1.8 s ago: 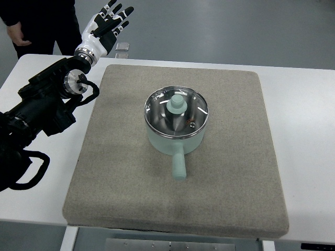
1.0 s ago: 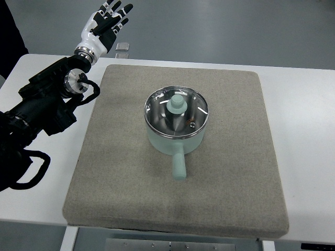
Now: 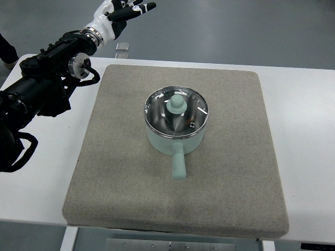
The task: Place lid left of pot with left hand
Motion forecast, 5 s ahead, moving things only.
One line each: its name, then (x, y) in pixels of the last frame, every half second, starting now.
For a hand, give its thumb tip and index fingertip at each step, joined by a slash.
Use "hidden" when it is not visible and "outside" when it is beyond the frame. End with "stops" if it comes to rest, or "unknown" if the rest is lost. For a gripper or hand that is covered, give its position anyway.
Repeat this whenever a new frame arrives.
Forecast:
white and black five-fingered robot hand: (155, 5)/(137, 0) (166, 46)/(170, 23) (178, 88)/(203, 47) (166, 102)/(213, 77) (156, 104)/(203, 89) (154, 106)/(201, 94) (156, 107)/(202, 93) (159, 109)/(206, 96) (161, 111)/(207, 99) (164, 109)/(201, 100) (169, 108)/(197, 103)

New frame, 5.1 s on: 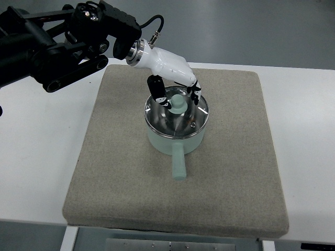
glass lid with mint green knob: (177, 111) (177, 110) (178, 109) (178, 105) (166, 93) (127, 73) (115, 82) (114, 90) (115, 94) (116, 98) (117, 101)
white and black five-fingered robot hand: (170, 108)/(196, 104) (171, 106)/(192, 103) (173, 104)/(188, 103) (173, 100)/(187, 98) (161, 87)/(174, 84) (122, 68)/(134, 63) (110, 78)/(120, 71) (109, 86)/(119, 81) (110, 91)/(120, 85) (111, 95)/(122, 88) (115, 89)/(131, 73)

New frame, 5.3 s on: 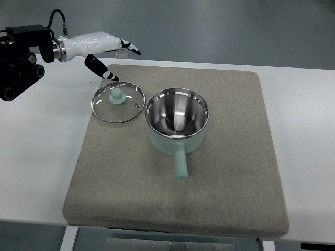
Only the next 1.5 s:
white and black five-fingered robot hand: (118, 80)/(140, 54) (81, 0)/(68, 0) (84, 0)/(67, 0) (86, 0)/(65, 0)

